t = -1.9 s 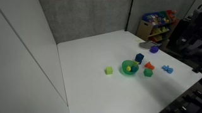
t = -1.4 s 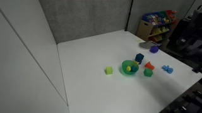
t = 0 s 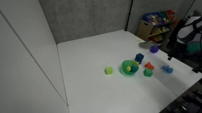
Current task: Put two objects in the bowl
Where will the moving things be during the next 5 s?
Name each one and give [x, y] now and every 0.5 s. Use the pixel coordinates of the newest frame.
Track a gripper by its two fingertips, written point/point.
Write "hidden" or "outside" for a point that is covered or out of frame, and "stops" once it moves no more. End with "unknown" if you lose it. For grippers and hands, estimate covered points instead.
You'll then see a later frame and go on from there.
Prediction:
light blue toy: [168, 69] [168, 69] [168, 69] [167, 69] [164, 68] [160, 62] [147, 56] [140, 70] [143, 72] stops
gripper: [177, 58]/[169, 60] [171, 64]/[165, 67] [169, 66]/[162, 69] [167, 67]/[163, 68] [163, 66]/[160, 67] [158, 58]/[156, 59] [147, 52]/[144, 53] [135, 56]/[135, 56] [143, 54]/[137, 56] [153, 54]/[145, 57] [154, 62]/[146, 63]

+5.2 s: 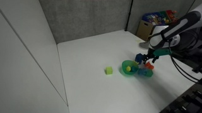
light blue toy: [143, 72] [143, 71] [142, 71] [142, 71] [142, 69] [141, 62] [137, 59] [133, 59] [132, 64] stops
gripper: [153, 63]/[145, 64] [152, 67]/[143, 67] [151, 69]/[141, 69] [146, 70]/[141, 70] [143, 68]/[141, 69] [143, 61]/[141, 61] [138, 55]/[136, 55] [136, 56]/[131, 56] [139, 54]/[130, 55] [146, 51]/[136, 51] [163, 46]/[153, 48]

